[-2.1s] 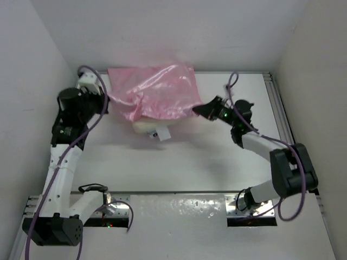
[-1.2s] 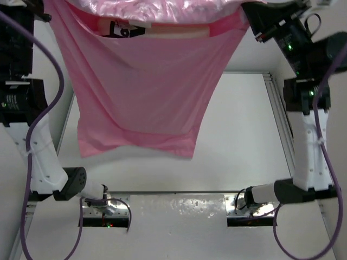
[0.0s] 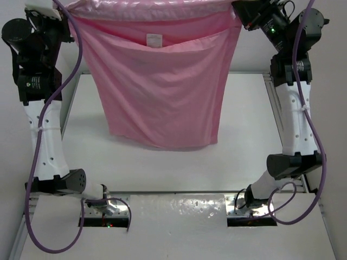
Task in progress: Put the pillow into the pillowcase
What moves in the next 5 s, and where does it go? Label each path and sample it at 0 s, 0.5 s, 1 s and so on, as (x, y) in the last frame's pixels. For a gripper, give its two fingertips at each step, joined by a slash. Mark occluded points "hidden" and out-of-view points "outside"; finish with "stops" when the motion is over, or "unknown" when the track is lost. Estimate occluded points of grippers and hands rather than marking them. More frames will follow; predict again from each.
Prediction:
pink satin pillowcase: (158, 69) (164, 93) (168, 76) (176, 114) (178, 131) (178, 130) (176, 120) (173, 108) (173, 105) stops
cream pillow: hidden hidden hidden (182, 133) (182, 133) (182, 133) (179, 120) (176, 104) stops
robot's left gripper: (63, 10)/(65, 11) (103, 32)/(104, 32) outside (101, 93)/(102, 94) (99, 133)/(114, 153) (122, 113)/(135, 125) (147, 103)/(159, 111) (142, 85)/(156, 91) (114, 104)/(127, 111) (116, 146)/(128, 157) (122, 147)/(123, 148)
robot's right gripper: (235, 1)/(235, 1) (217, 24)/(217, 24) outside (220, 108)/(221, 107) (228, 120)/(248, 114) (212, 134)/(227, 138) (200, 111)/(207, 116) (207, 94)/(220, 100) (209, 126)/(222, 133) (201, 119)/(211, 129) (214, 129)/(214, 129)

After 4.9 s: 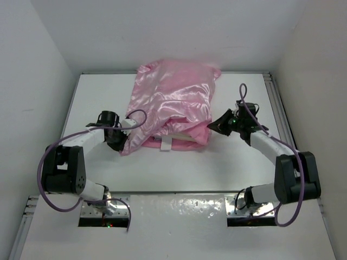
pink satin pillowcase: (172, 105) (173, 105) (174, 104) (174, 104) (176, 112) (175, 121) stops
robot's left gripper: (123, 148)/(123, 149) (126, 143)/(132, 152) (121, 149)/(129, 164) (124, 138)/(125, 139) (118, 157)/(118, 158) (101, 154)/(106, 172) (117, 140)/(128, 148) (124, 155)/(125, 155) (112, 142)/(121, 148) (135, 96)/(143, 99) (134, 104)/(143, 105)
robot's right gripper: (208, 126)/(208, 126) (220, 137)/(220, 138) (222, 139)/(223, 139) (228, 132)/(229, 133) (233, 146)/(234, 146) (241, 146)/(257, 160) (221, 162)/(231, 171) (233, 165)/(234, 165) (246, 140)/(252, 146) (210, 97)/(210, 97) (208, 100)/(213, 103)

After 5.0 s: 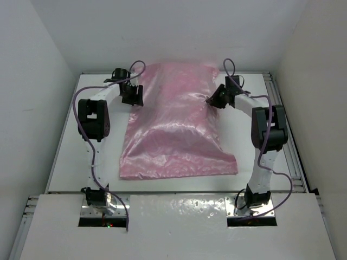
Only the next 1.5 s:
robot's left gripper: (135, 104)/(143, 105) (93, 84)/(107, 85) (73, 103)/(89, 102) (71, 101)/(87, 101)
robot's right gripper: (208, 101)/(211, 104) (256, 88)/(272, 99) (264, 105)/(281, 118) (266, 105)/(283, 118)

